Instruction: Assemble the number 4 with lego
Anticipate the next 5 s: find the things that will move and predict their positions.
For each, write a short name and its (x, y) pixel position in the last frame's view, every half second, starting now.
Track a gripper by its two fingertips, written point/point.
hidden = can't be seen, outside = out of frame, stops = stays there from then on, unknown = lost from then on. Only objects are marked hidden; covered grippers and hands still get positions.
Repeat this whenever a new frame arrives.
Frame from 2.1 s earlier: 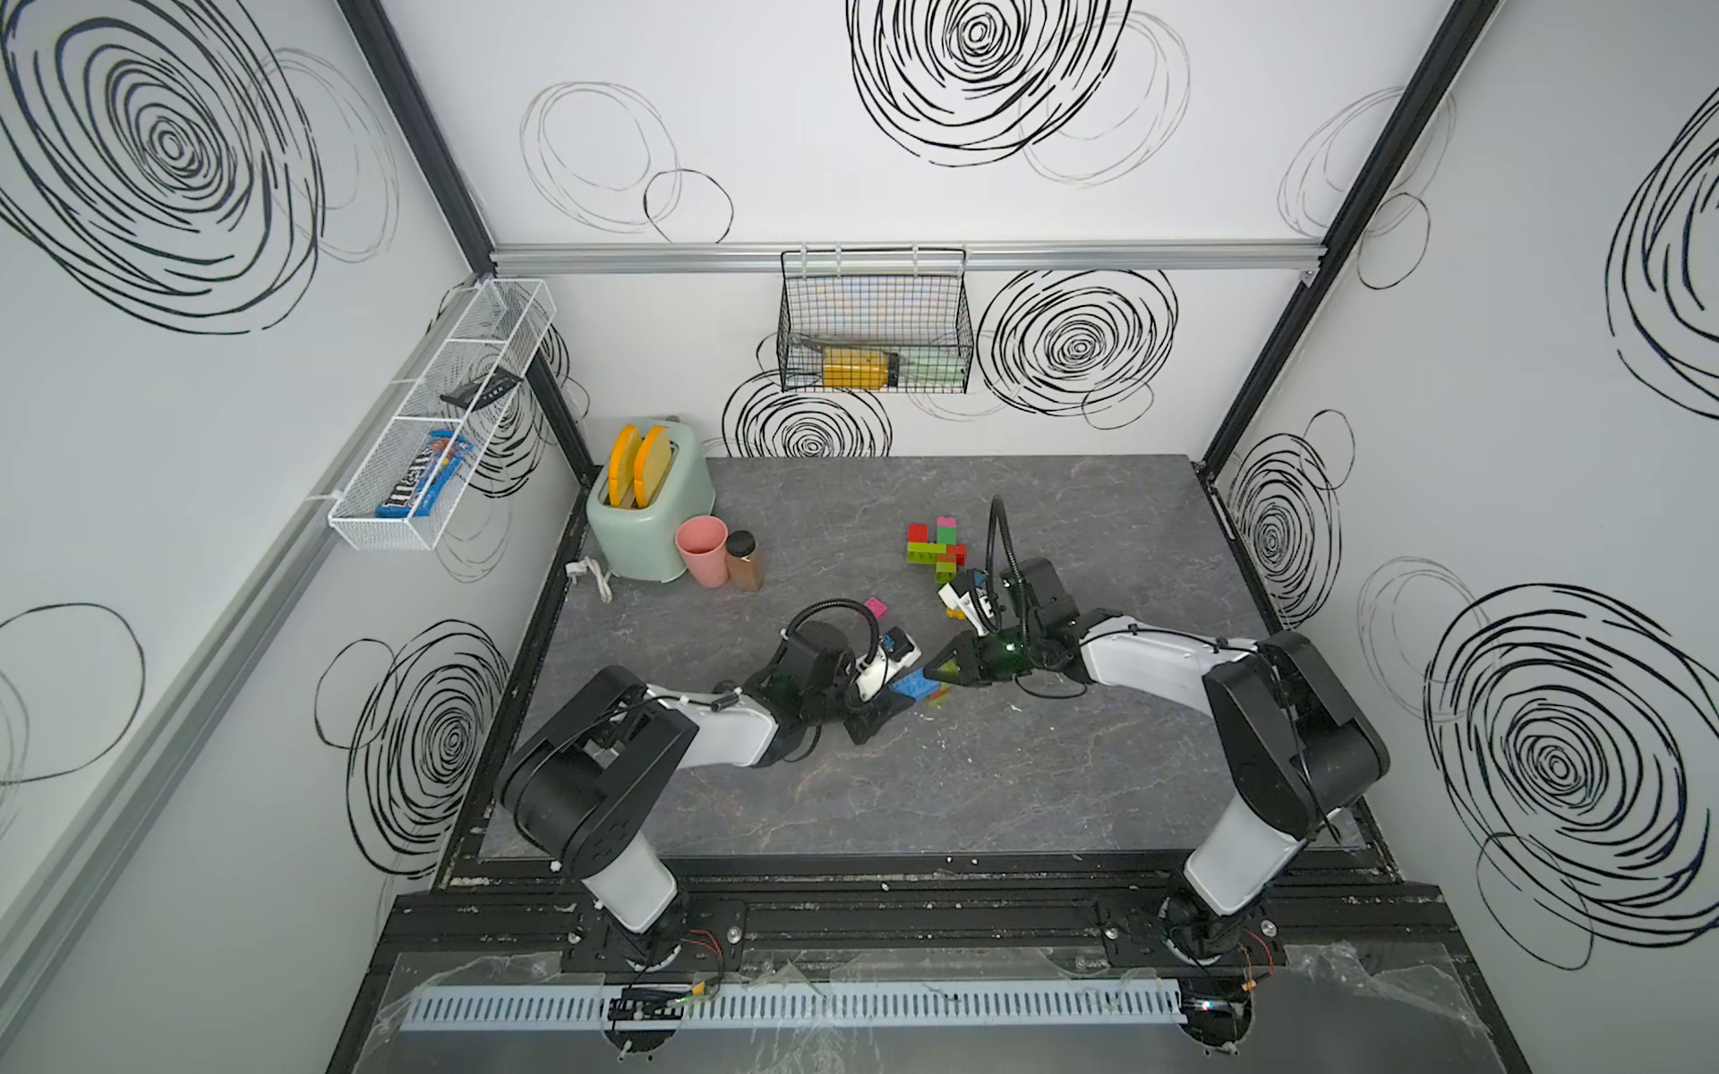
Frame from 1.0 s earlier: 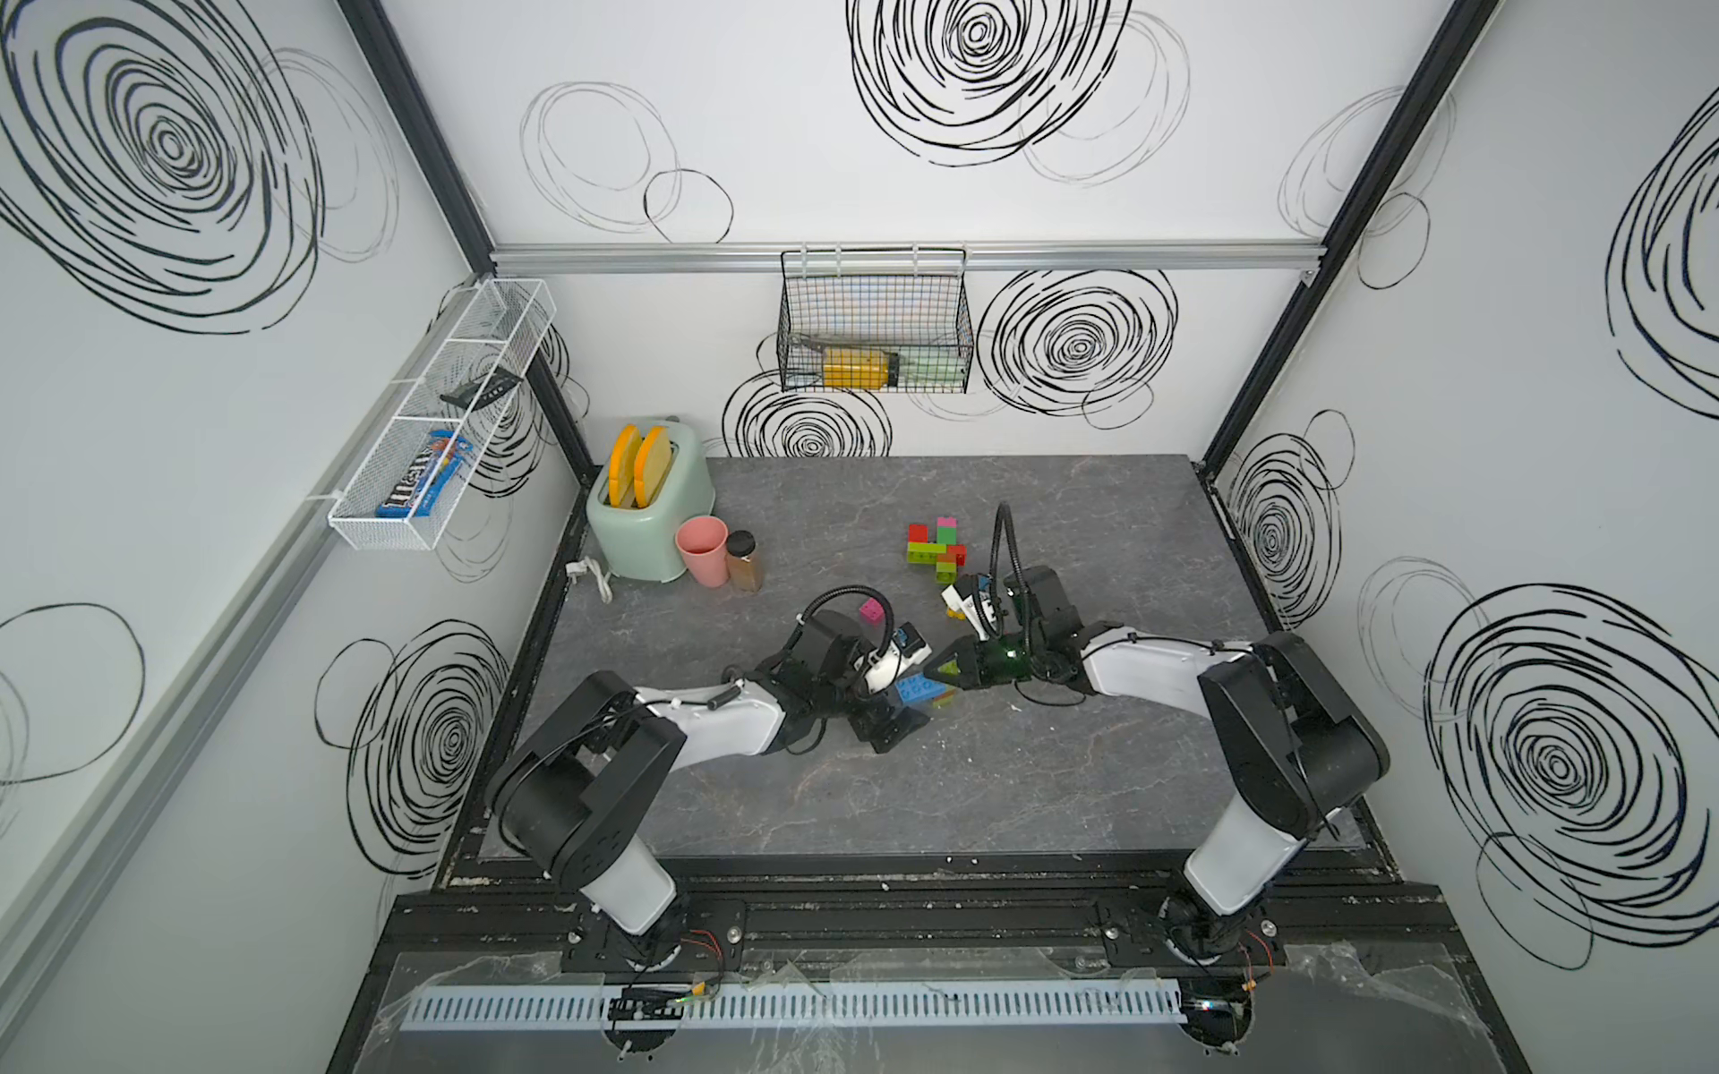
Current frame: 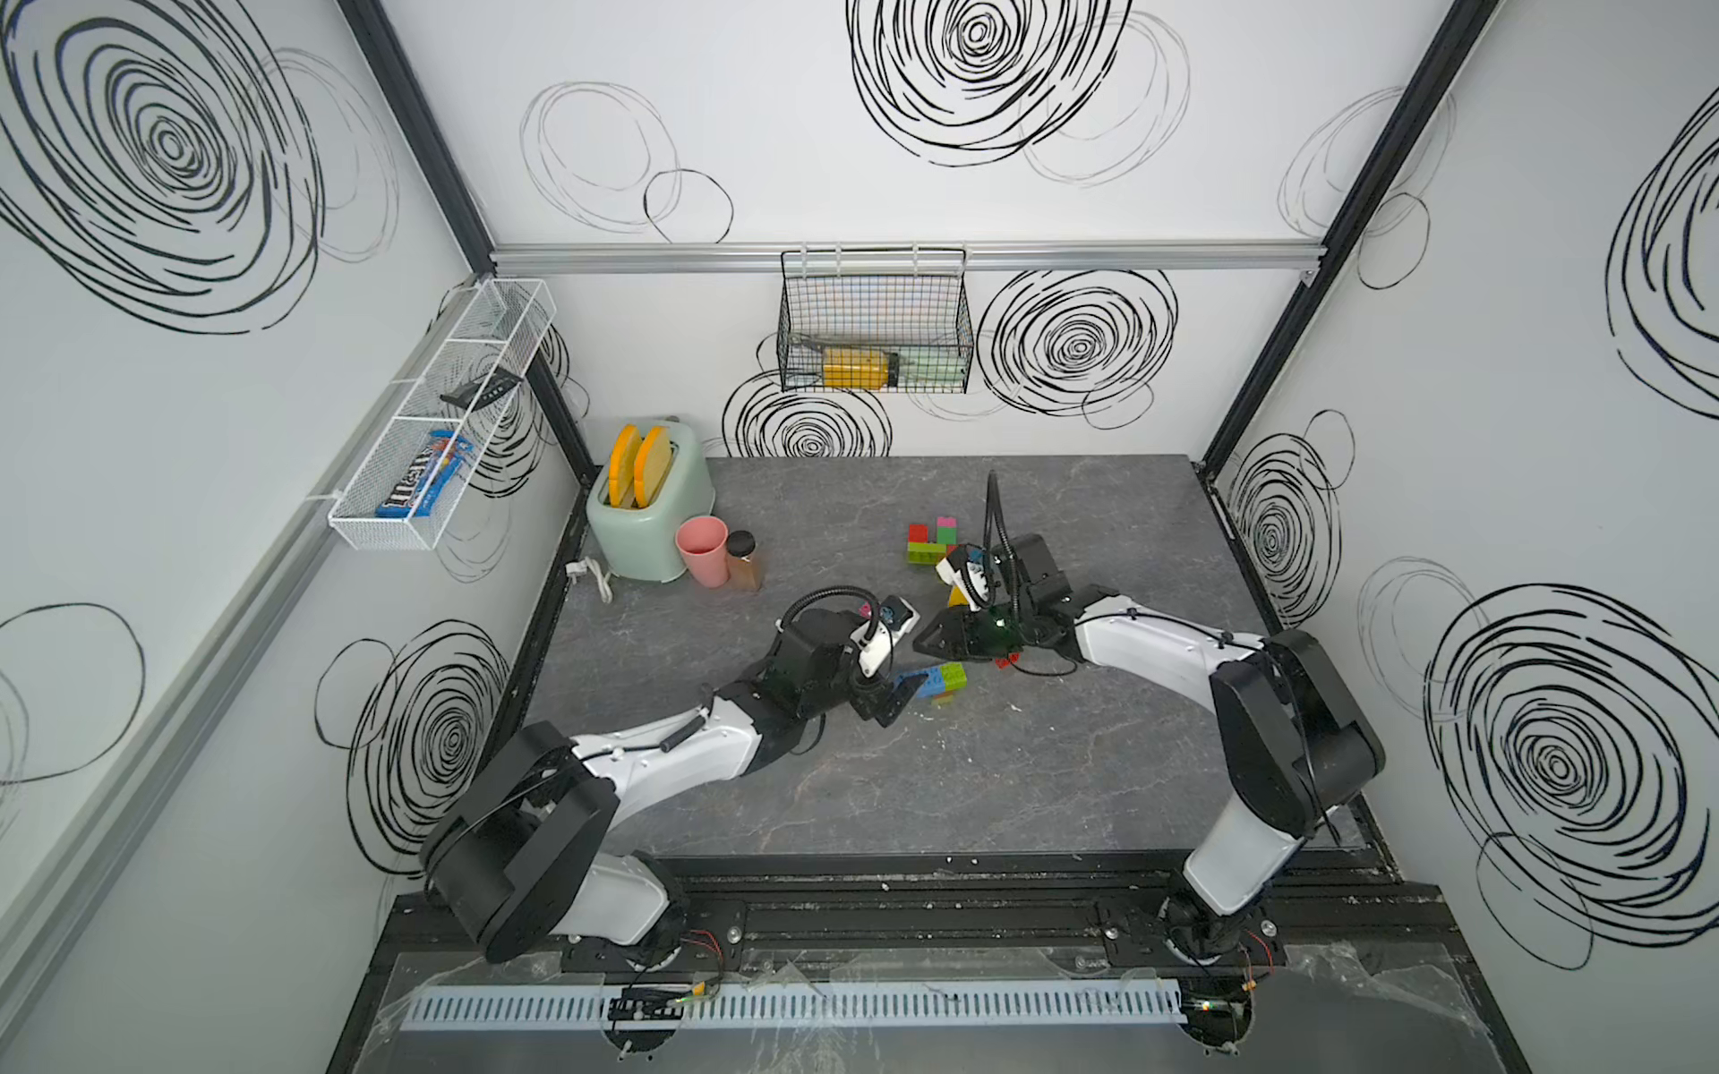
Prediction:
left gripper: (921, 682)/(905, 663) (841, 628)/(841, 587) (826, 631)/(833, 590) (874, 642)/(889, 608) (949, 644)/(961, 621) (963, 653)/(966, 634) (962, 665)/(955, 647) (958, 674)/(947, 657) stops
right gripper: (913, 642)/(940, 658) (977, 637)/(992, 658) (986, 645)/(1004, 667) (994, 643)/(1013, 666) (977, 633)/(974, 657) (988, 632)/(989, 667) (1007, 633)/(1021, 681) (1032, 636)/(1052, 690) (1051, 641)/(1071, 692) stops

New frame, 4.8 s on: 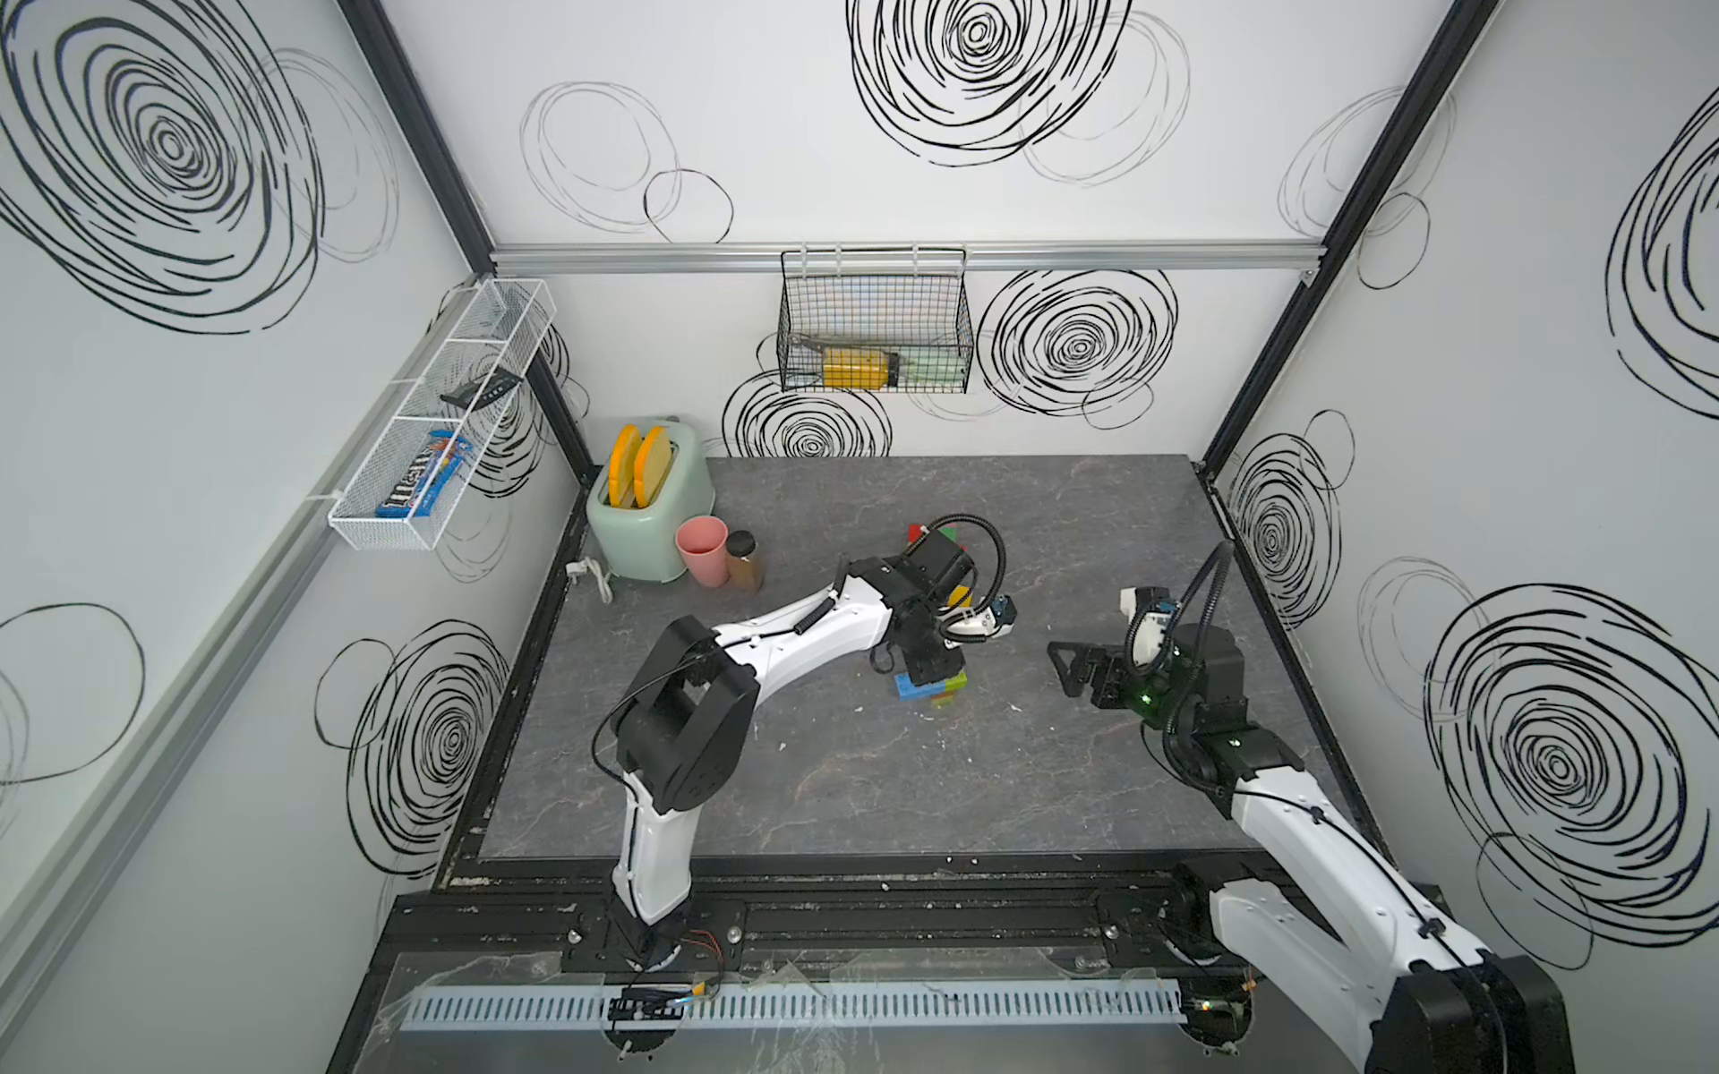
left gripper: (948, 674)/(940, 655) (950, 677)/(942, 657) (952, 680)/(944, 659) (952, 681)/(944, 659) (948, 681)/(940, 659) (941, 686)/(933, 661) (932, 693)/(924, 663) (905, 669)/(937, 636) (813, 648)/(820, 594) (772, 665)/(763, 620) (758, 672)/(749, 627)
right gripper: (1048, 644)/(1069, 695) (1048, 644)/(1069, 695) (1048, 644)/(1069, 695) (1046, 644)/(1069, 695) (1046, 641)/(1069, 692) (1048, 634)/(1069, 685) (1048, 634)/(1069, 685) (978, 642)/(1013, 687) (891, 600)/(924, 630) (855, 599)/(879, 620) (855, 606)/(876, 625)

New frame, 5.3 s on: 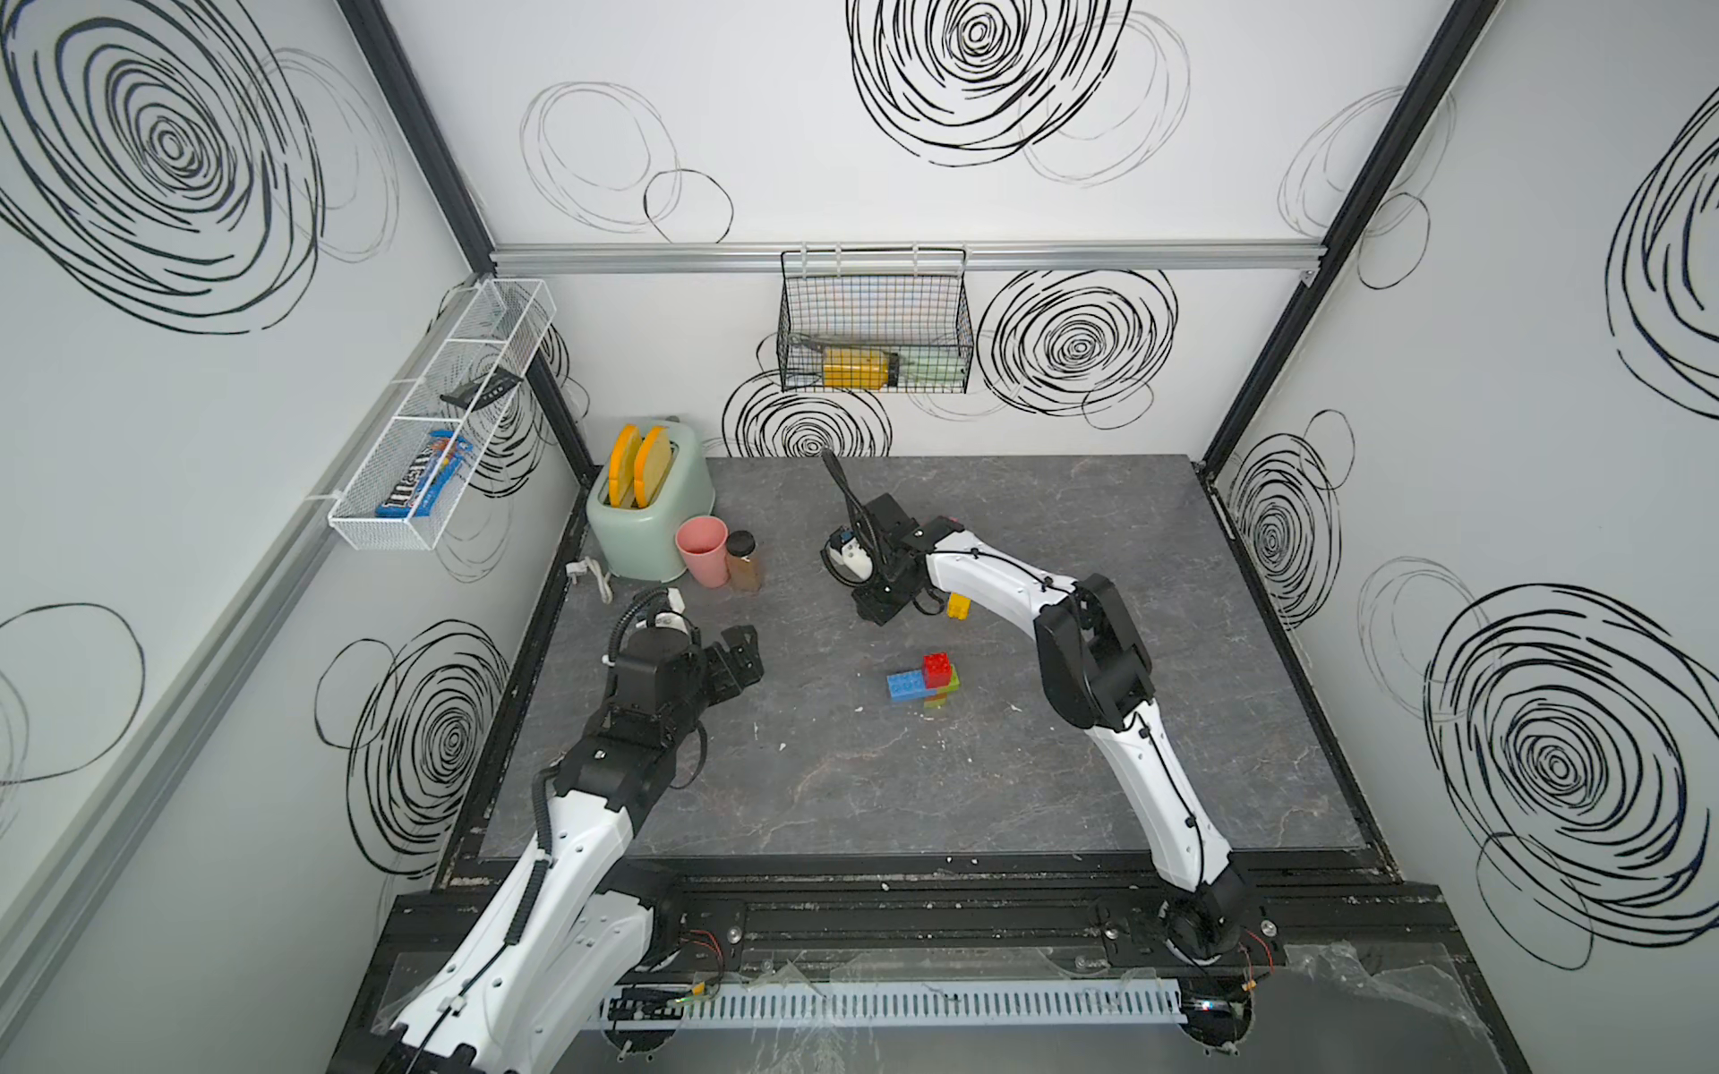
left gripper: (760, 674)/(752, 628) (752, 677)/(749, 631) (806, 698)/(811, 658) (870, 682)/(876, 644) stops
right gripper: (859, 604)/(881, 623) (868, 596)/(889, 615) (929, 575)/(943, 596) (948, 596)/(959, 620) (924, 650)/(935, 671) stops

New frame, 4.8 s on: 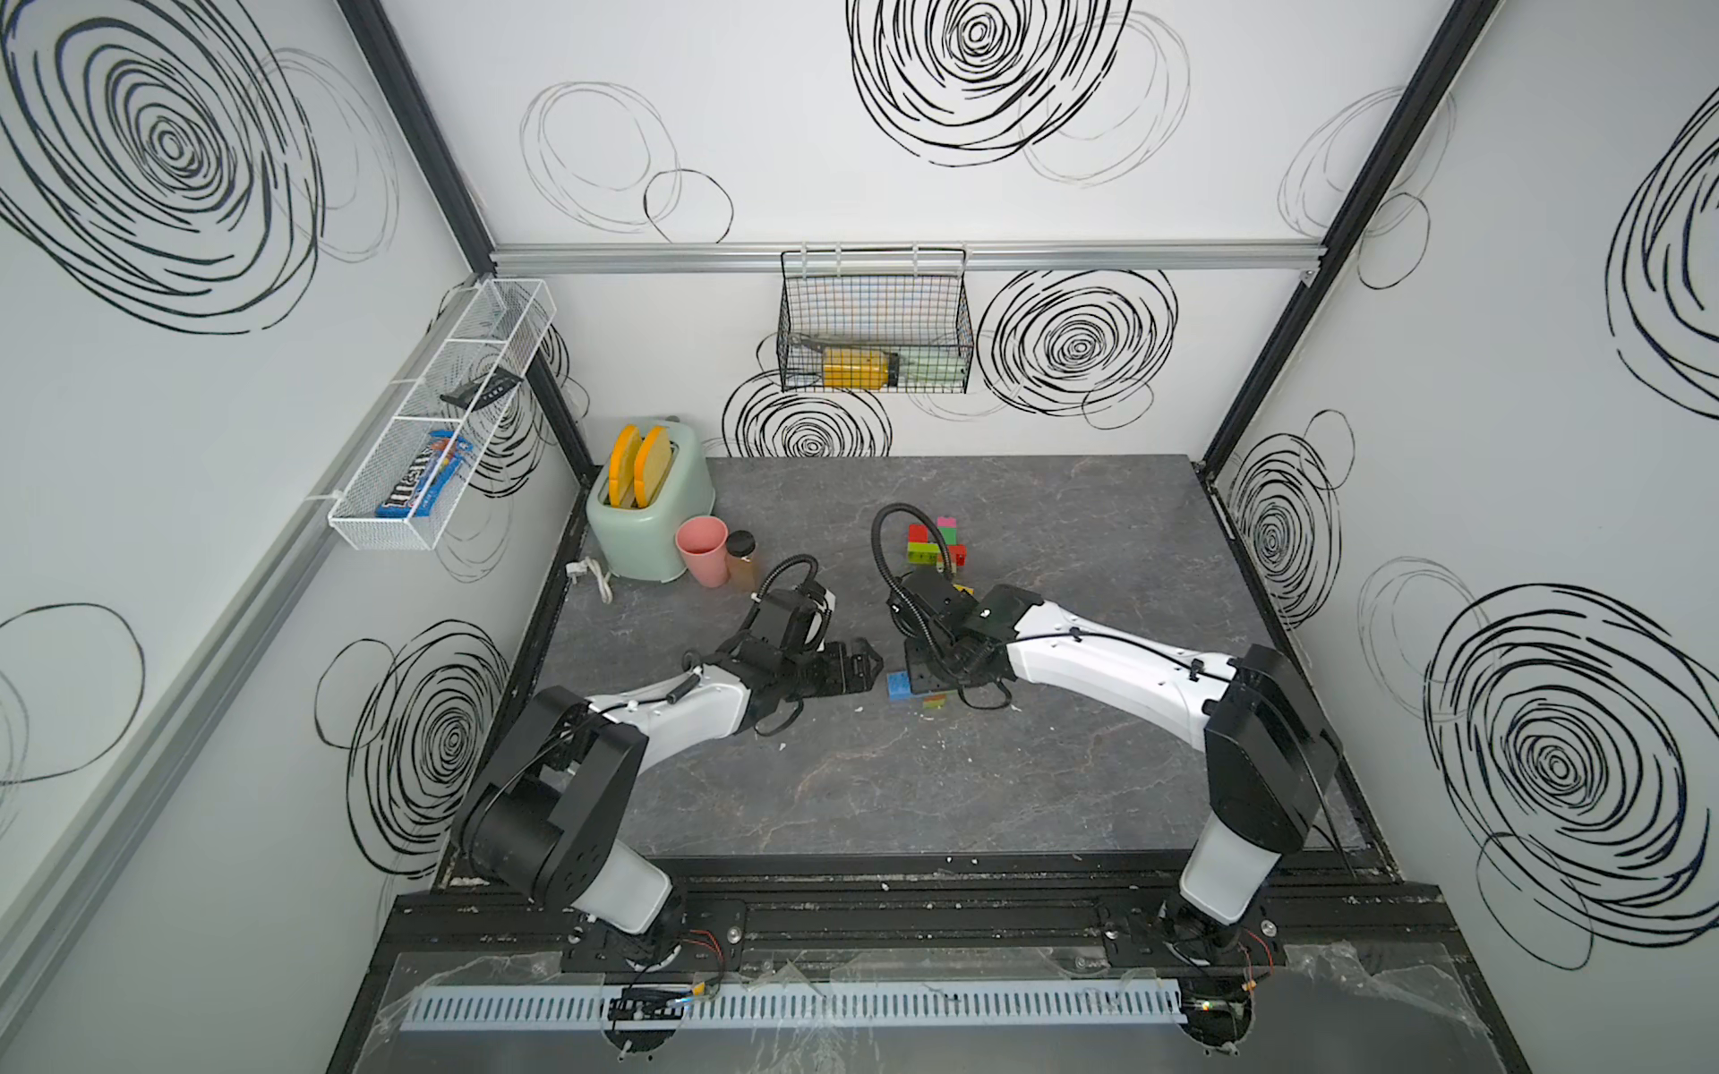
yellow lego brick: (959, 601) hidden (959, 601) hidden hidden hidden (925, 604) (900, 611) (893, 606) (893, 588) (896, 579)
left gripper: (873, 685)/(878, 647) (871, 685)/(876, 647) (860, 677)/(868, 639) (852, 672)/(860, 635) (851, 670)/(861, 634) (871, 646)/(887, 610) (898, 619)/(914, 583) (896, 627)/(907, 595) (892, 621)/(902, 595) (885, 603)/(899, 578) (883, 595)/(899, 569)
right gripper: (911, 669)/(924, 690) (919, 619)/(928, 650) (952, 581)/(955, 611) (954, 585)/(961, 610) (955, 595)/(965, 616) (953, 590)/(957, 615) (928, 591)/(922, 620) (908, 599)/(907, 628) (907, 592)/(898, 628) (933, 564)/(920, 619) (920, 554)/(913, 618)

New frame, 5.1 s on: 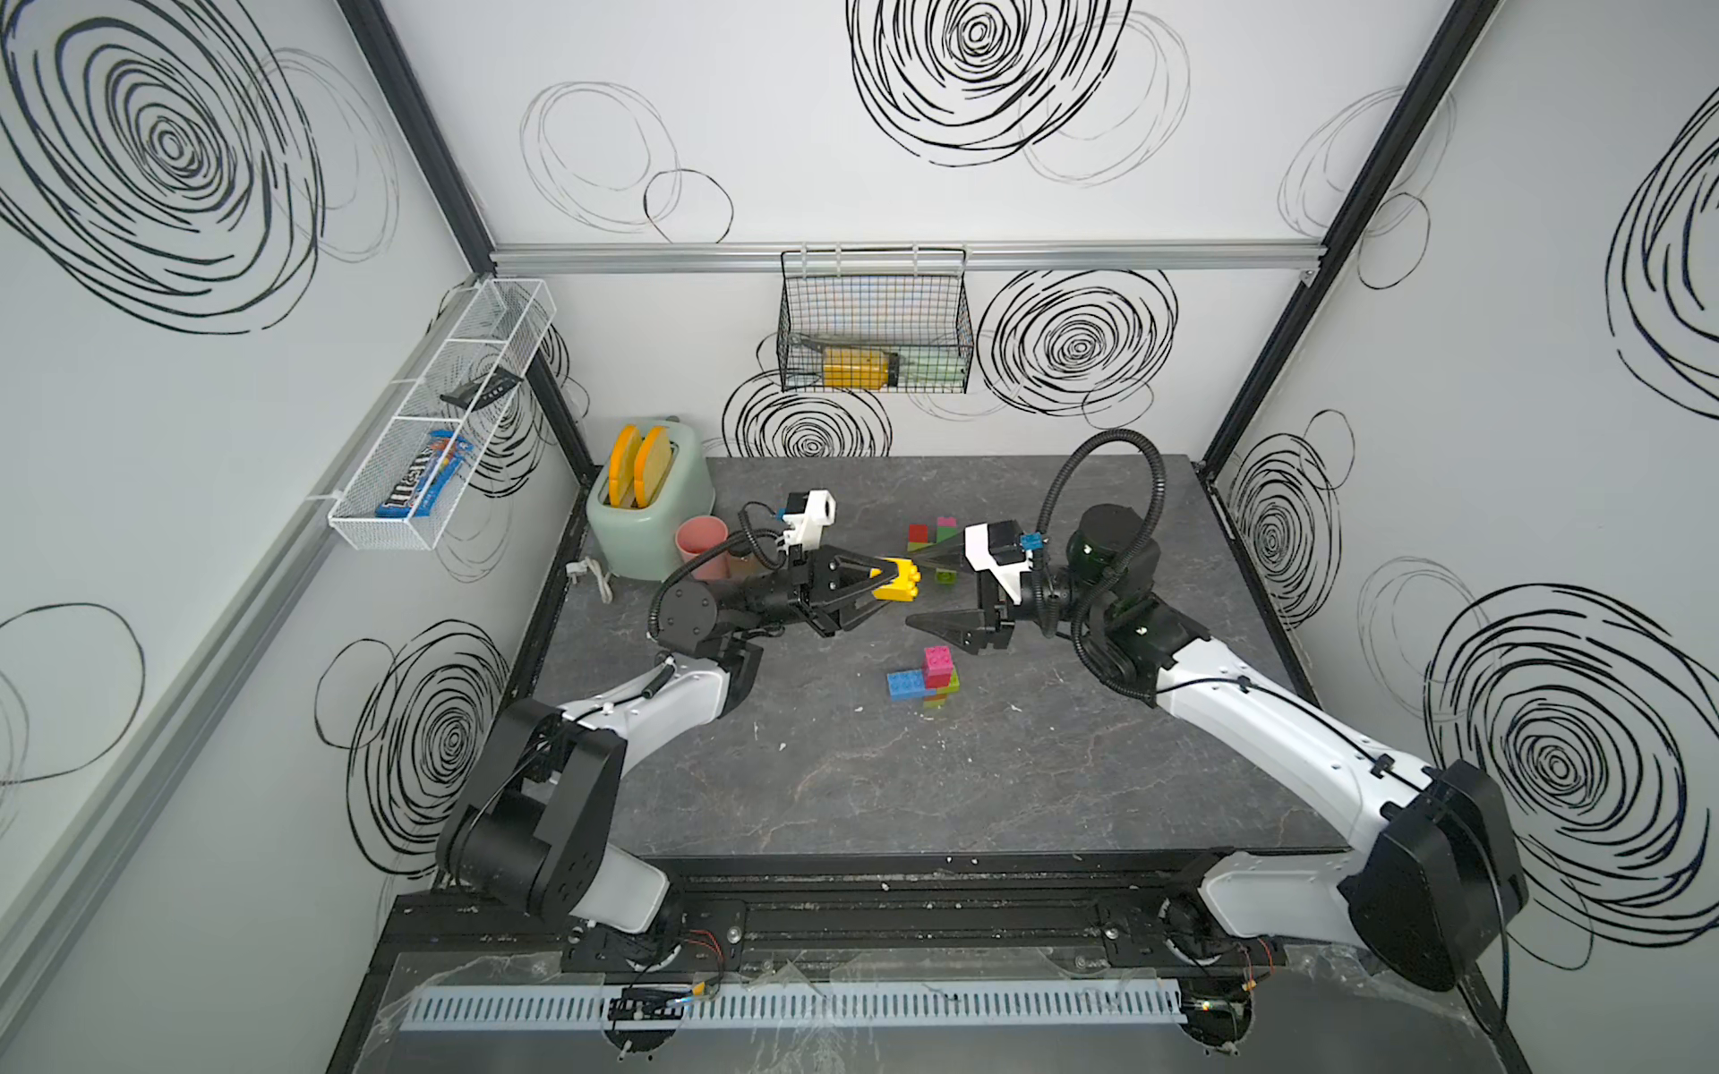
yellow lego brick: (897, 580) (889, 580) (889, 580) (890, 576) (892, 580) (892, 578) (879, 565) (833, 593) hidden hidden (825, 679)
left gripper: (884, 596)/(900, 569) (878, 596)/(892, 572) (878, 596)/(892, 572) (876, 592)/(890, 570) (878, 596)/(892, 572) (878, 596)/(892, 572) (830, 585)/(847, 538) (767, 631)/(759, 586) (769, 725)/(763, 681) (803, 768)/(803, 717) (817, 760)/(817, 706)
right gripper: (911, 556)/(905, 620) (894, 561)/(892, 609) (889, 561)/(884, 607) (891, 557)/(883, 602) (890, 561)/(879, 603) (894, 561)/(885, 600) (882, 549)/(872, 579) (827, 599)/(825, 623) (795, 674)/(816, 699) (792, 674)/(814, 701) (835, 631)/(859, 674)

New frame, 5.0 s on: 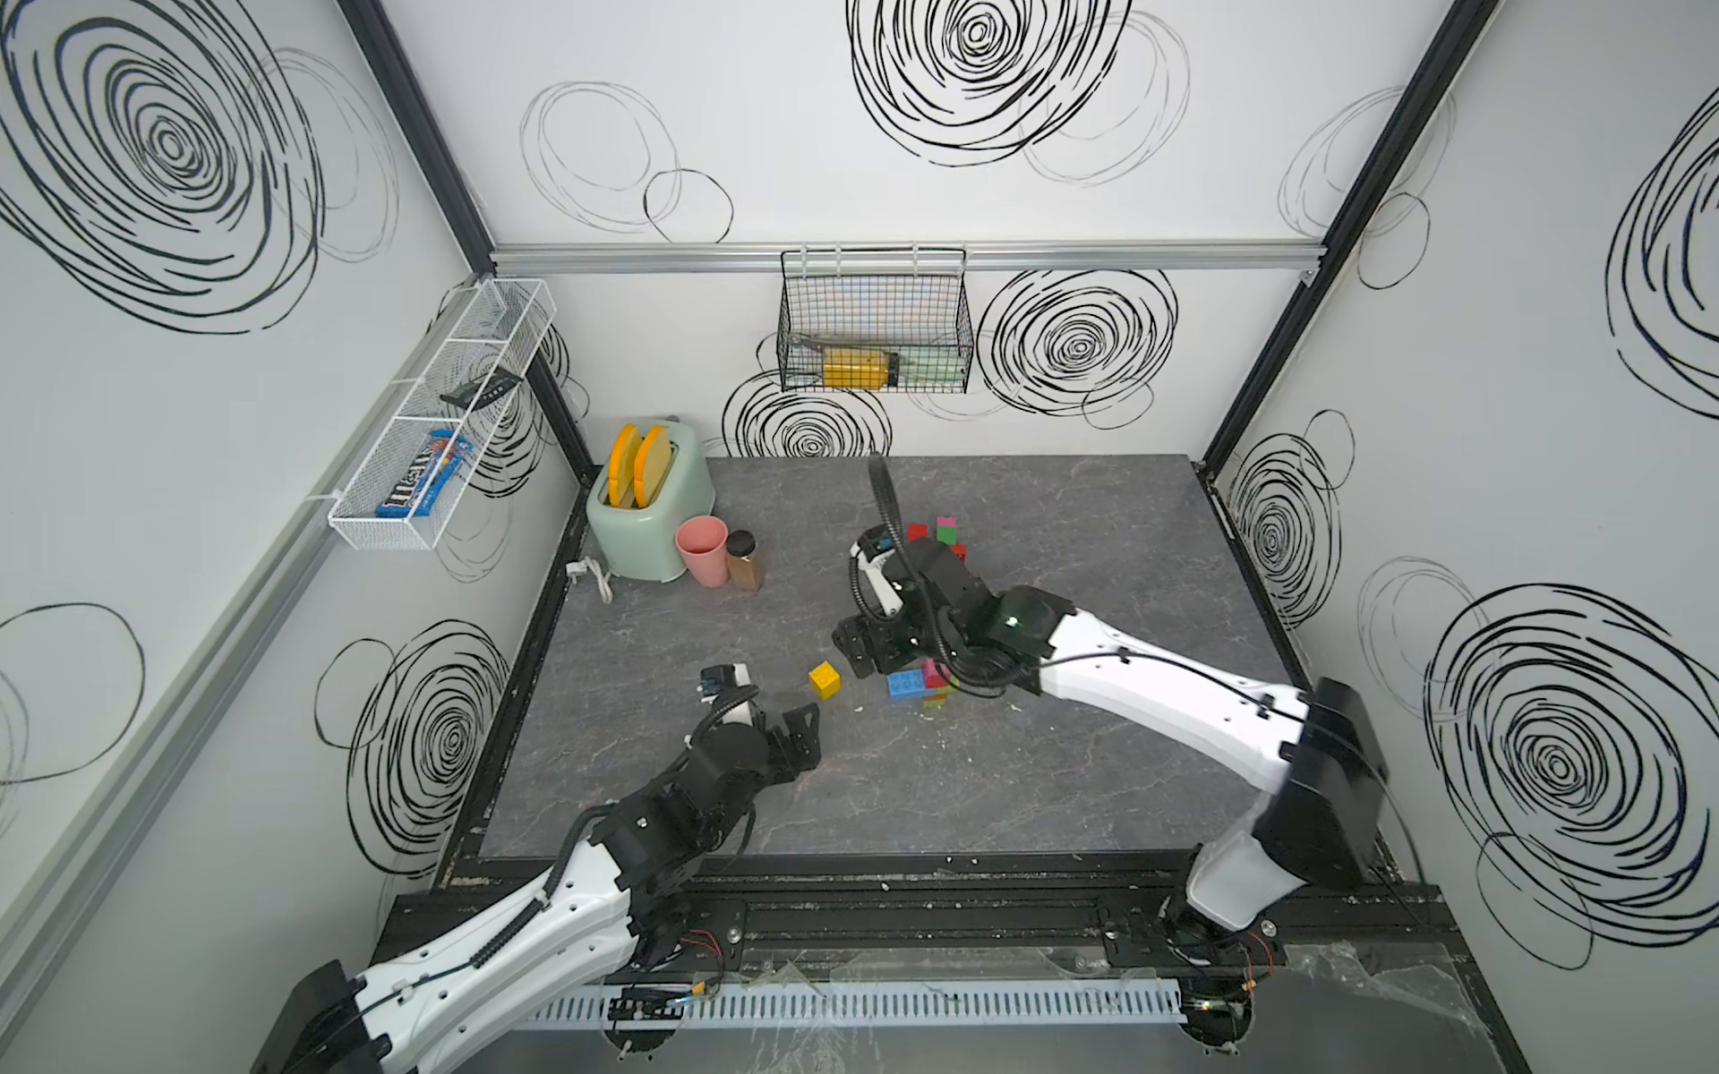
yellow lego brick: (825, 679) (825, 679) (830, 679) (843, 685) (843, 685) (843, 684) (844, 681) (846, 676) (844, 671) (851, 671) (872, 676)
left gripper: (817, 760)/(817, 706) (835, 722)/(833, 674) (851, 714)/(865, 671) (862, 728)/(878, 685) (841, 736)/(857, 695) (839, 731)/(854, 692) (844, 710)/(855, 679) (849, 702)/(857, 676) (849, 695)/(857, 671) (858, 689)/(860, 669) (882, 688)/(868, 669)
right gripper: (835, 631)/(859, 674) (900, 636)/(935, 695) (919, 639)/(956, 701) (929, 639)/(964, 703) (937, 639)/(972, 706) (941, 637)/(973, 701) (941, 642)/(973, 704) (933, 654)/(962, 706) (926, 663)/(954, 703) stops

